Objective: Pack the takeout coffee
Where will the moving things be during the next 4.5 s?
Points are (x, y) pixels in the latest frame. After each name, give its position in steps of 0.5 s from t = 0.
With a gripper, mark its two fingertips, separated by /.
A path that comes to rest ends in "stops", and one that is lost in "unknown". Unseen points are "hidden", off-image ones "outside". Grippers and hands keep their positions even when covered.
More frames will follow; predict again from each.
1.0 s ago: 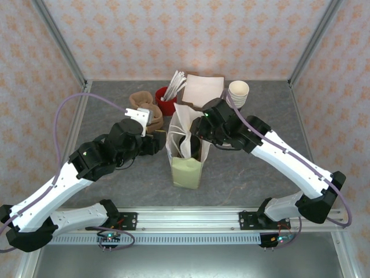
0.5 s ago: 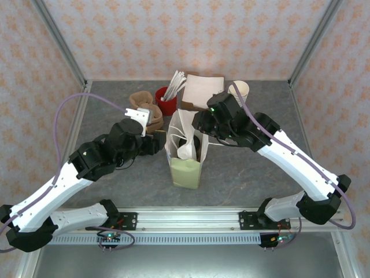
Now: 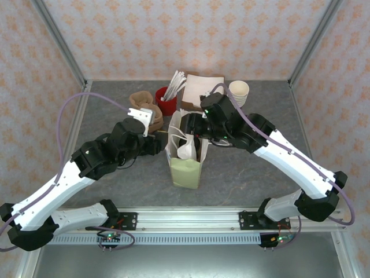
robot's left gripper: (149, 129)/(165, 133) (165, 127)/(178, 138) (169, 122)/(174, 126) (157, 122)/(163, 124) (133, 105)/(156, 108) (92, 117)/(118, 109) (96, 140)/(118, 134) (104, 132)/(125, 129) stops
robot's right gripper: (183, 124)/(193, 126) (193, 123)/(197, 124) (195, 122)/(197, 122) (186, 125)/(189, 125) (213, 100)/(222, 103) (256, 115)/(276, 123) (261, 130)/(280, 139) (251, 130)/(271, 135) (251, 127)/(270, 132) (251, 127)/(270, 132)

